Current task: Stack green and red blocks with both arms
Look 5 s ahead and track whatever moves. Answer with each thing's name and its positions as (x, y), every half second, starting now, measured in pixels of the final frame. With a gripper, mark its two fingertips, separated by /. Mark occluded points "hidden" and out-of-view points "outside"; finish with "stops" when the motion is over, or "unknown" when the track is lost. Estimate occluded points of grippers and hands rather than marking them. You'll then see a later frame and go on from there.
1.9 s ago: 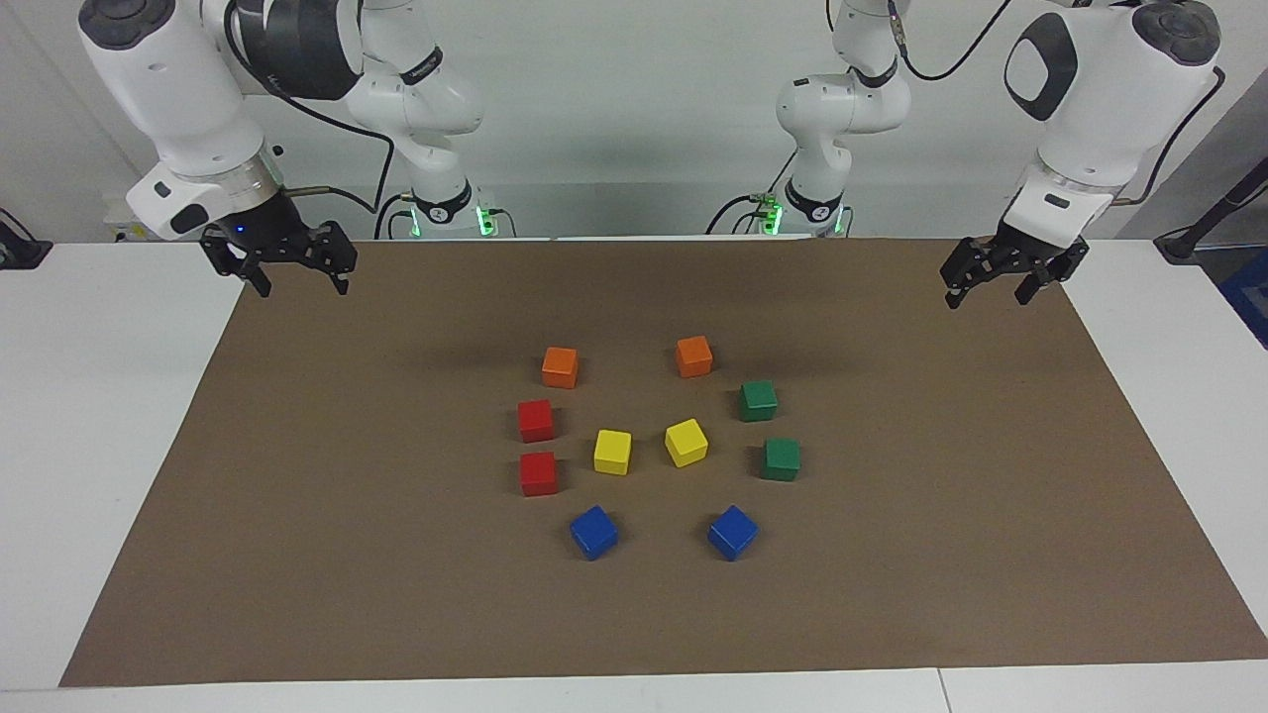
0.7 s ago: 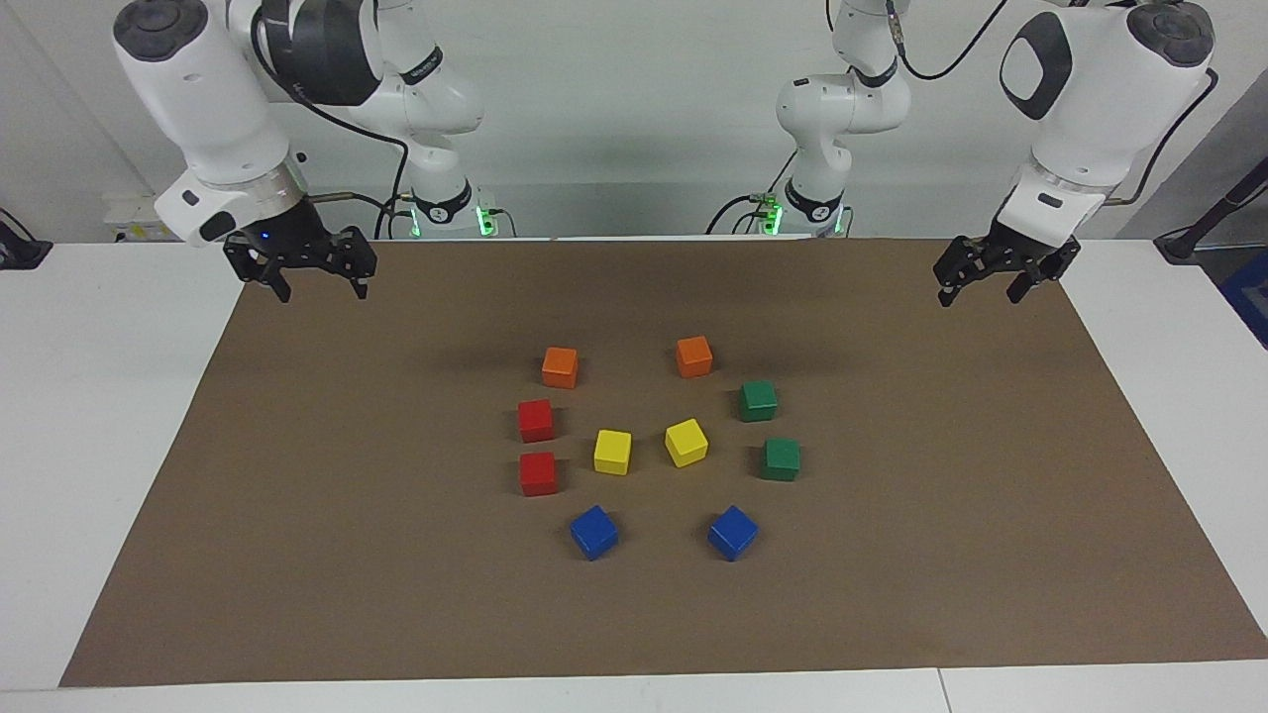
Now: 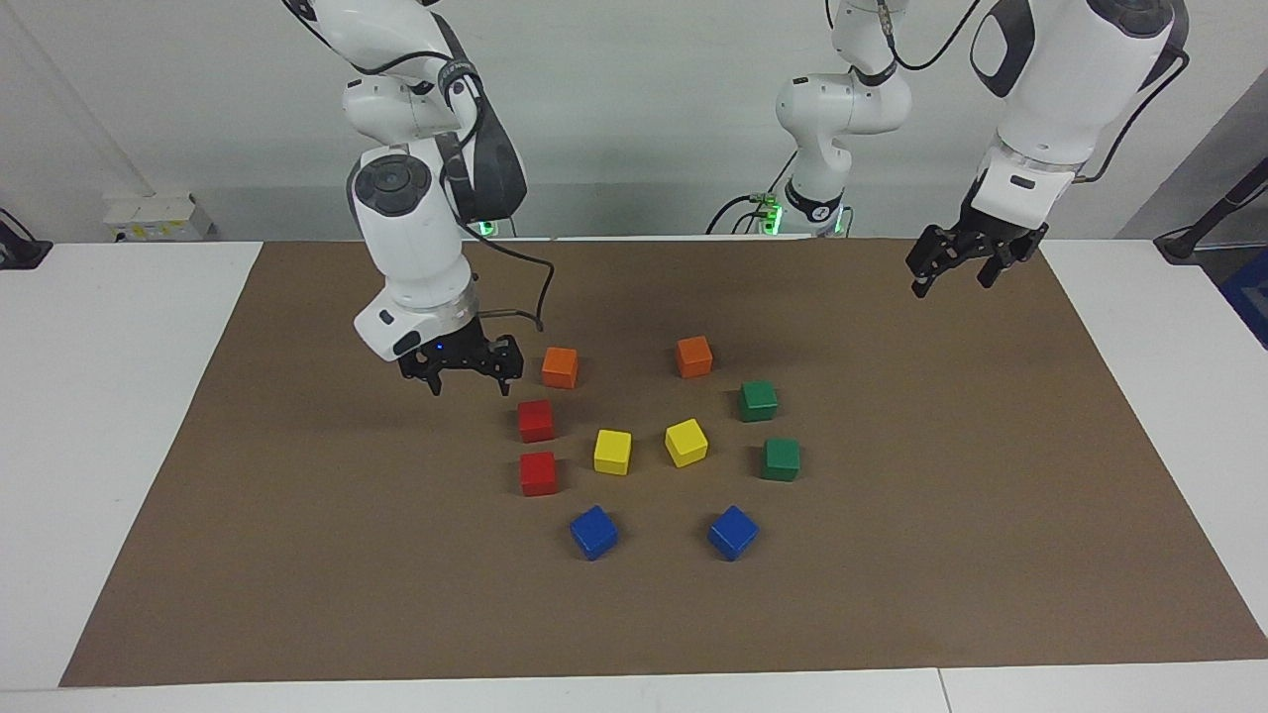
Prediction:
red block: (535, 420) (535, 420) (535, 420) (535, 420) (535, 420) (537, 422) (448, 412) (353, 428) (346, 435) stops
green block: (757, 400) (757, 400) (757, 400) (757, 400) (757, 400) (757, 400) (757, 402) (754, 404) (818, 381) (956, 357) (982, 366)
robot's left gripper: (925, 291)/(985, 282) (878, 291)/(939, 284) (795, 321)/(855, 321) (754, 359)/(809, 361) (740, 378)/(793, 378) (733, 393)/(783, 390) (722, 401)/(771, 398) (732, 404)/(761, 402) (784, 385)/(814, 380) (937, 353)/(967, 351) (961, 364)/(990, 364)
robot's right gripper: (438, 391)/(501, 391) (483, 403)/(543, 403) (496, 407)/(553, 407) (501, 413)/(557, 412) (509, 431)/(564, 429) (520, 435)/(554, 434) (451, 419)/(488, 418) (325, 437)/(363, 435) (333, 445)/(368, 444) stops

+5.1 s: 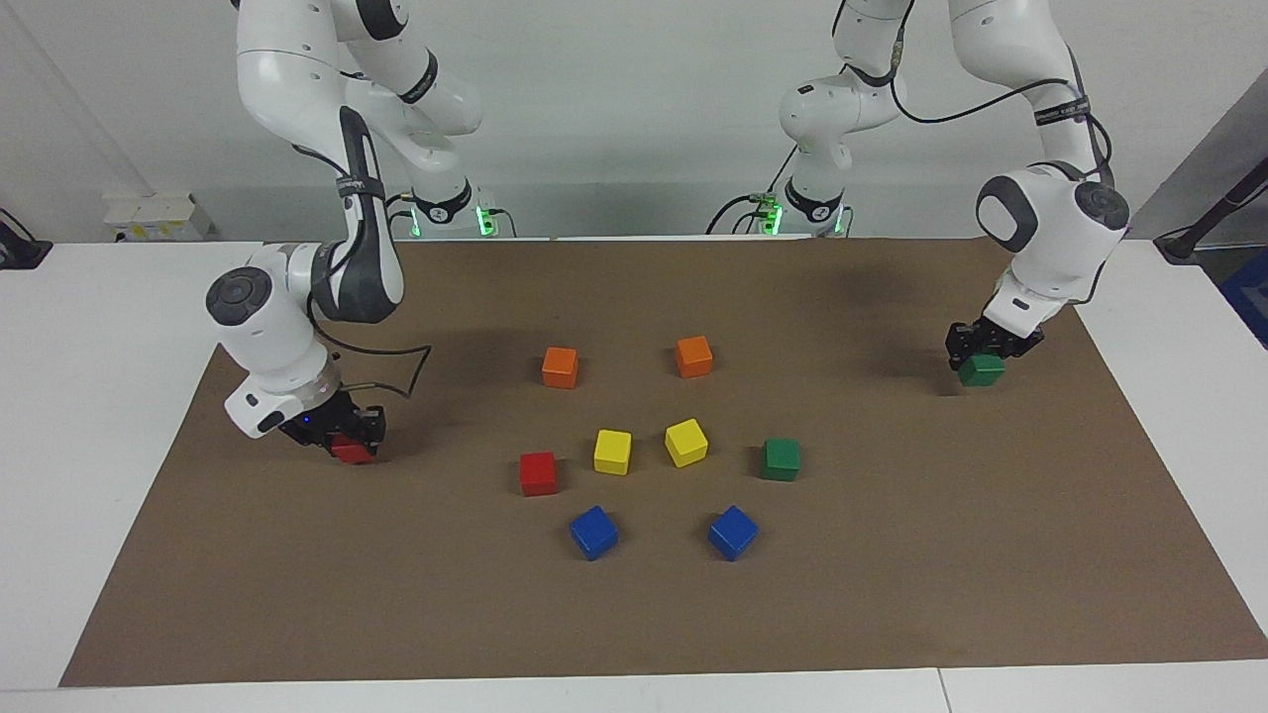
green block: (781, 459) (781, 459) (781, 459) (781, 459) (781, 459) (781, 459) (781, 459) (781, 459) (781, 459) (783, 455) (827, 432)
robot's left gripper: (956, 367)/(984, 367) (945, 375)/(974, 375) (943, 378)/(971, 378) (945, 373)/(994, 376) (952, 362)/(1011, 366) (813, 391)/(874, 403) (759, 432)/(815, 447) (760, 451)/(815, 465) (752, 456)/(805, 468) (761, 457)/(793, 463) (855, 401)/(890, 404)
robot's right gripper: (338, 454)/(372, 452) (340, 458)/(374, 457) (340, 461)/(373, 460) (332, 459)/(377, 458) (303, 416)/(364, 413) (344, 382)/(414, 379) (443, 406)/(511, 404) (473, 440)/(537, 439) (490, 463)/(554, 461) (501, 475)/(560, 472) (507, 475)/(564, 472)

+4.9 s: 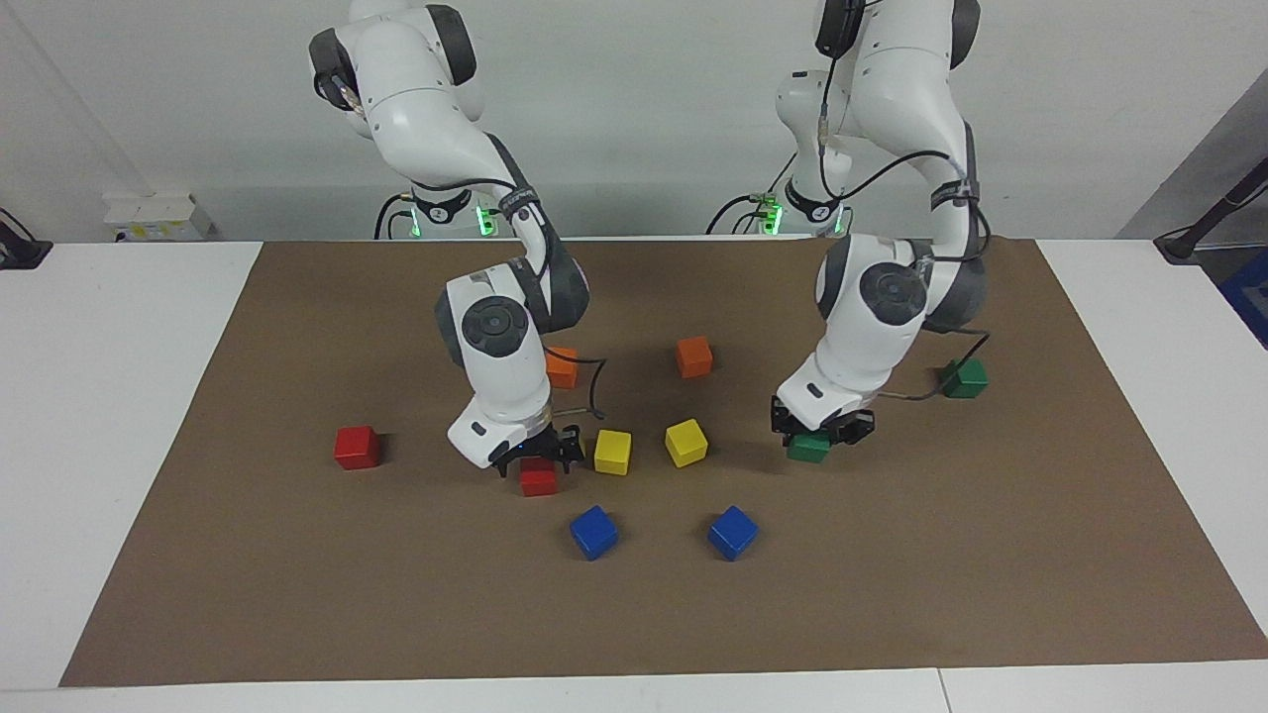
red block: (537, 473) (536, 473) (503, 452) (399, 415) (344, 410) (342, 419) (340, 428) stops
green block: (808, 442) (979, 350) (1013, 339) (992, 341) (984, 348) (981, 353) (978, 358) stops
robot's left gripper: (841, 411)/(876, 414) (951, 347)/(986, 354) (991, 339)/(1022, 345) (971, 344)/(1001, 346) (962, 353)/(991, 353) (958, 362)/(987, 361) (958, 366)/(986, 363) (950, 367)/(983, 367) (945, 362)/(996, 363) (973, 347)/(1027, 349) (999, 331)/(1058, 329)
robot's right gripper: (507, 475)/(564, 472) (512, 477)/(561, 475) (504, 454)/(539, 455) (371, 409)/(409, 409) (316, 407)/(352, 405) (306, 421)/(342, 419) (323, 437)/(358, 435) stops

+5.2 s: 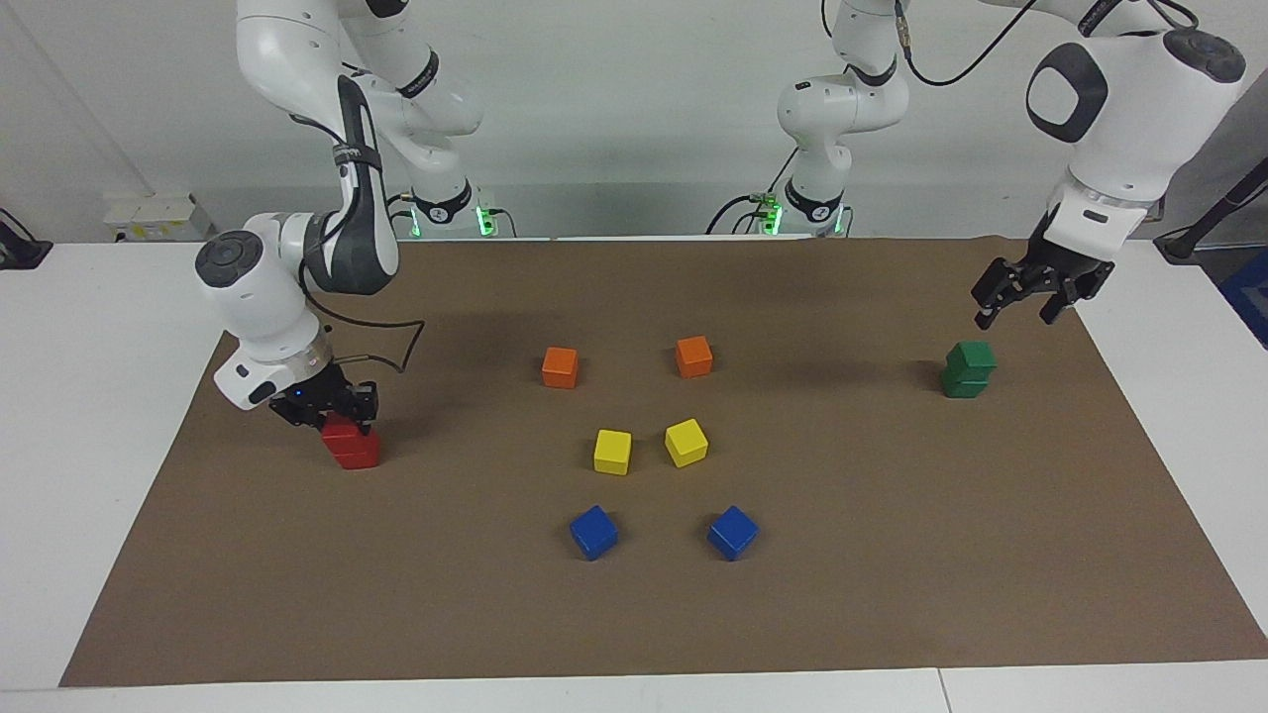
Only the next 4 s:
robot's left gripper: (988, 325)/(1048, 320) (989, 290)/(1049, 285) (987, 289)/(1048, 284) (986, 288)/(1047, 282) (976, 275)/(1036, 270) stops
robot's right gripper: (330, 435)/(364, 432) (330, 434)/(364, 432) (320, 436)/(369, 433) (313, 434)/(372, 430) (293, 390)/(357, 385) (293, 297)/(361, 292) (284, 284)/(354, 279) stops

